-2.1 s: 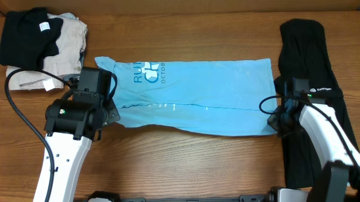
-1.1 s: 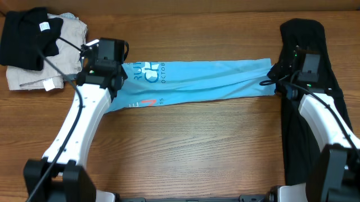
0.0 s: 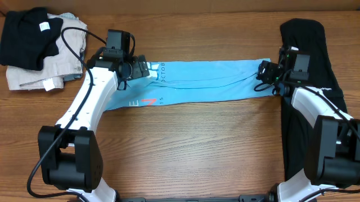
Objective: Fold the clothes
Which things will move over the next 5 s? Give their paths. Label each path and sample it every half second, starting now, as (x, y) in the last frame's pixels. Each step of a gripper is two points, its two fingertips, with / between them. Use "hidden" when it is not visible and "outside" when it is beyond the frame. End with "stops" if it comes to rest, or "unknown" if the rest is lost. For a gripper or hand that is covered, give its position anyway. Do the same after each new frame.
light blue printed T-shirt: (177, 84) (177, 84) (177, 84) (177, 84) (177, 84) (177, 84) (177, 84) (177, 84) (181, 87) (185, 89) (176, 90)
robot's left gripper: (118, 75)/(143, 69) (131, 77)/(155, 71) (134, 82)/(158, 75) (134, 82)/(158, 75) (134, 83)/(158, 76) (129, 87)/(153, 82) (113, 70)/(138, 63) (104, 66)/(130, 58) (99, 66)/(124, 57) stops
robot's right gripper: (260, 68)/(280, 73) (258, 69)/(276, 72) (261, 74)/(277, 78) (272, 80)/(287, 86) (281, 82)/(296, 93) (256, 71)/(278, 75) (256, 82)/(278, 83) (258, 87)/(267, 89) (273, 99)/(273, 99) (267, 82)/(267, 82) (212, 80)/(215, 79)

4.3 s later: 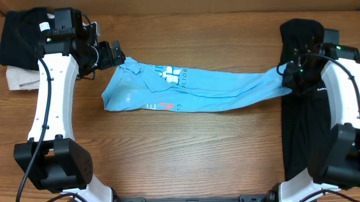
light blue printed T-shirt: (188, 89) (179, 89) (170, 90) (166, 90) stops
robot's left gripper: (99, 67)/(124, 58) (99, 67)/(125, 58) (99, 67)/(125, 58) (99, 67)/(125, 58) (99, 66)/(125, 58) (99, 66)/(125, 58) (99, 66)/(125, 58) (99, 67)/(125, 59) (101, 68)/(127, 67) (102, 79)/(126, 80) (100, 85)/(120, 86)
robot's right gripper: (283, 85)/(284, 85) (232, 81)/(233, 81) (196, 80)/(200, 79) (174, 95)/(191, 91) (201, 91)/(214, 92) (202, 92)/(208, 92) (195, 85)/(195, 85) (165, 65)/(187, 66) (194, 80)/(218, 83) (201, 85)/(225, 85) (203, 85)/(228, 85)

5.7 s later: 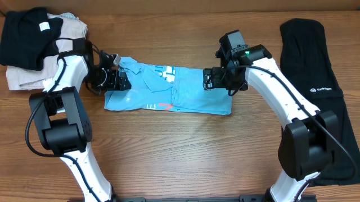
light blue printed T-shirt: (167, 90) (169, 90) (159, 88) (170, 89) (183, 89) (182, 91) (182, 91) (182, 91) (183, 92) (188, 93) (188, 94)
robot's left gripper: (116, 87)/(131, 86) (129, 89)/(130, 89) (118, 76)/(118, 76) (145, 66)/(145, 66) (188, 74)/(195, 77) (198, 81)/(213, 89) (159, 39)/(183, 41) (145, 39)/(170, 39) stops
robot's right gripper: (204, 86)/(230, 86) (206, 86)/(228, 86) (214, 79)/(214, 79) (207, 89)/(207, 89) (266, 56)/(266, 56) (276, 59)/(280, 61) (212, 83)/(225, 83) (179, 112)/(192, 105) (197, 95)/(201, 94) (220, 111)/(222, 111) (201, 87)/(218, 86)

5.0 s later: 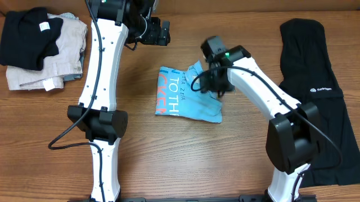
light blue printed T-shirt: (188, 94) (188, 94) (188, 95) (189, 95) (193, 95) (195, 96) (185, 91) (158, 77) (158, 77) (158, 77) (152, 70)
robot's left gripper: (143, 39)/(169, 40) (142, 39)/(168, 40) (143, 37)/(170, 38) (143, 38)/(170, 38) (151, 57)/(174, 58) (178, 88)/(199, 95) (175, 100)/(196, 111) (140, 82)/(162, 92) (171, 69)/(194, 79) (167, 79)/(189, 87) (171, 82)/(171, 83)
robot's right gripper: (201, 87)/(218, 86) (188, 84)/(199, 79) (188, 85)/(194, 81) (193, 78)/(201, 75) (218, 85)/(233, 84) (230, 56)/(255, 59) (236, 56)/(262, 60) (236, 54)/(262, 59) (236, 53)/(261, 57) stops

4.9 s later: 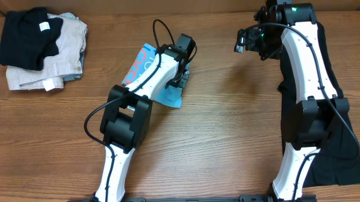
light blue printed T-shirt: (157, 76) (132, 47) (63, 29) hidden hidden (11, 29) (26, 36) (35, 40) stops
robot's left gripper: (172, 81)/(173, 82) (142, 52)/(143, 52) (47, 2)/(48, 2) outside outside outside (45, 34)/(52, 34) (73, 22)/(102, 20) (102, 5)/(136, 4) (111, 8)/(143, 7) (111, 8)/(143, 7)
robot's right gripper: (235, 50)/(261, 55) (235, 50)/(261, 55) (236, 50)/(261, 54) (236, 50)/(261, 54) (235, 51)/(260, 55) (235, 51)/(261, 56) (235, 52)/(261, 56) (235, 52)/(261, 56) (258, 43)/(292, 46) (274, 55)/(312, 58) (271, 33)/(310, 34)

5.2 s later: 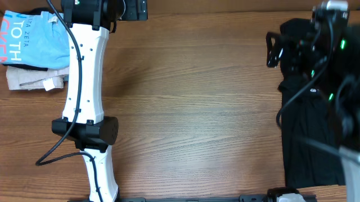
robot's left gripper: (112, 8)/(144, 7) (112, 8)/(144, 7) (111, 8)/(143, 7) (111, 8)/(143, 7) (111, 8)/(143, 7) (115, 8)/(147, 8) (101, 26)/(136, 22) (103, 97)/(133, 97) (100, 116)/(130, 116) (101, 119)/(131, 120) (101, 119)/(131, 120)
robot's right gripper: (268, 38)/(305, 38) (255, 103)/(286, 100) (257, 113)/(286, 112) stops

